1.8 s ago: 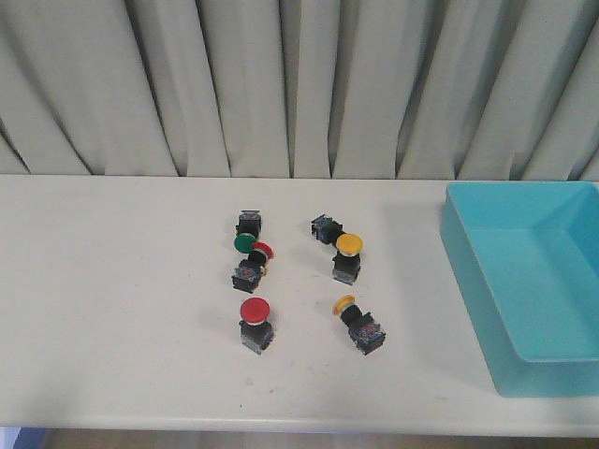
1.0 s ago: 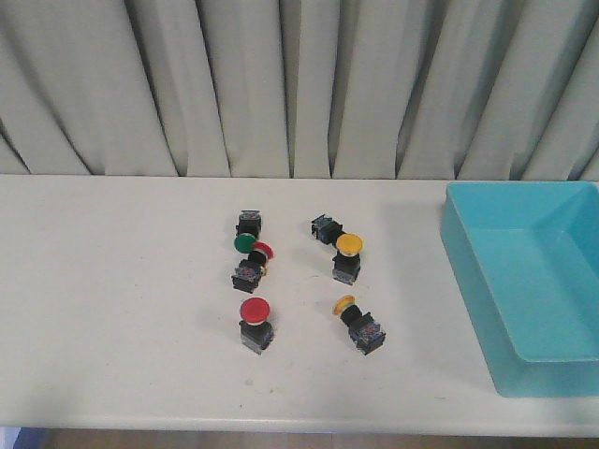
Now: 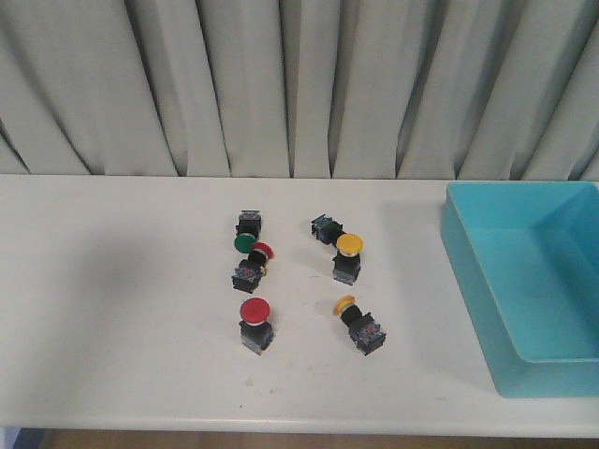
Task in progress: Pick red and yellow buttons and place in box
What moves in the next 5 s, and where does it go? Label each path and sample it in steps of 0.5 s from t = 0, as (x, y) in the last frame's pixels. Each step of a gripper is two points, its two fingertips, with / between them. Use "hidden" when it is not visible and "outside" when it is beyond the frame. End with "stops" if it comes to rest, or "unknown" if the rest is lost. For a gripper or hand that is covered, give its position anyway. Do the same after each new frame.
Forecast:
red push button: (256, 325) (256, 325) (256, 325) (256, 325) (256, 325) (256, 324) (256, 323) (283, 272) (341, 243) (379, 246) (387, 246)
robot's left gripper: outside outside/(18, 89) (169, 153)/(215, 162) (244, 253)/(283, 267) (246, 289)/(283, 304) (243, 307)/(279, 322) (252, 308)/(272, 316) (269, 245)/(291, 251) (337, 235)/(359, 236) (365, 234)/(385, 234) (384, 230)/(404, 231)
robot's right gripper: outside (555, 102)/(597, 96) (532, 169)/outside (529, 176)/(596, 170) (527, 177)/(592, 172) (522, 184)/(583, 180) (521, 187)/(581, 181) (420, 270)/(465, 236) (372, 290)/(412, 247) (371, 284)/(413, 244) (380, 272)/(401, 253)

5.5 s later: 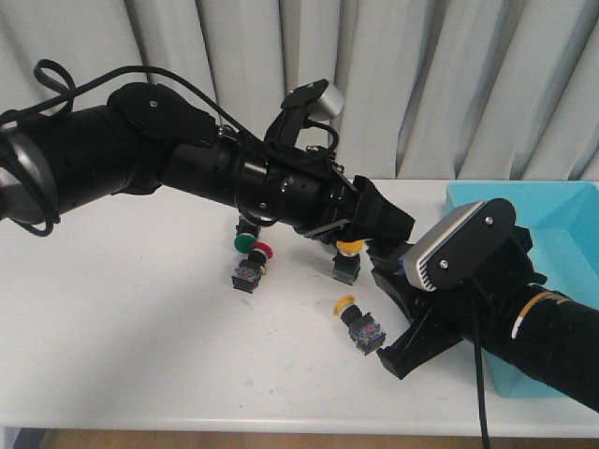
red push button: (394, 244) (398, 241) (471, 207) (519, 223) (498, 267) (491, 276) stops
robot's left gripper: (390, 230)/(412, 235) (380, 181)/(413, 199) (223, 48)/(228, 52) (140, 51)/(140, 51) (141, 50)/(141, 50) (142, 44)/(143, 44) (187, 34)/(230, 49) (303, 118)/(347, 131) (334, 194)/(371, 207) (344, 233)/(378, 249) (344, 250)/(372, 263)
robot's right gripper: (381, 274)/(401, 256) (381, 271)/(401, 254) (463, 218)/(487, 210) (511, 242)/(532, 243) (487, 273)/(506, 274) (486, 255)/(519, 255) (529, 132)/(573, 128) (526, 149)/(574, 137) (549, 173)/outside stops

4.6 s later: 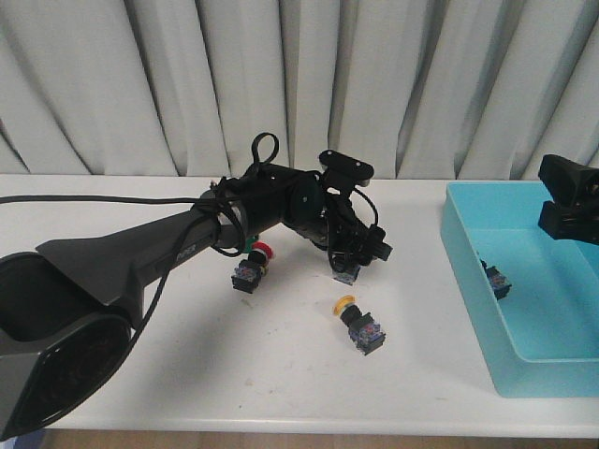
yellow push button: (347, 259) (347, 258) (356, 160) (384, 162) (418, 191) (426, 190) (438, 181) (495, 129) (562, 192) (539, 238) (515, 263)
robot's left gripper: (343, 237)/(377, 252) (348, 252)/(367, 261) (351, 150)/(374, 161) (374, 141)/(397, 153) (412, 180)/(435, 190) (419, 181)/(442, 190) (407, 177)/(432, 194) (285, 55)/(313, 82) outside outside outside
robot's right gripper: (550, 169)/outside (550, 169)/outside (426, 230)/(466, 209) (385, 236)/(422, 209) (386, 231)/(424, 204) (395, 221)/(416, 207) (395, 221)/(416, 207) (443, 158)/(467, 149) (542, 205)/(563, 207) (519, 262)/(536, 263) (508, 266)/(539, 268)

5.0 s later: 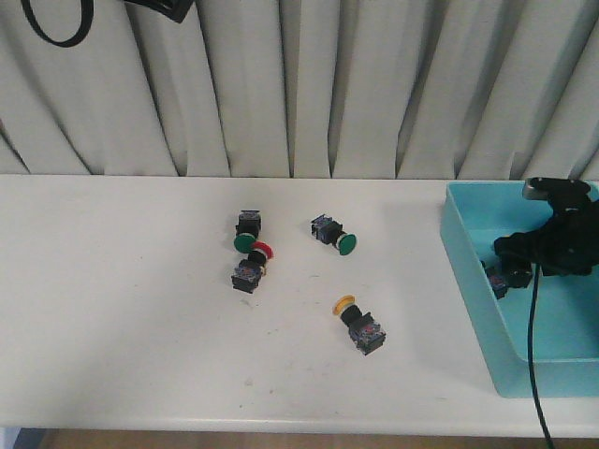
robot's left gripper: outside outside outside outside outside (181, 36)/(181, 36) (14, 322)/(14, 322) outside outside outside outside
robot's right gripper: (508, 265)/(539, 267) (519, 90)/(557, 84) outside outside stops

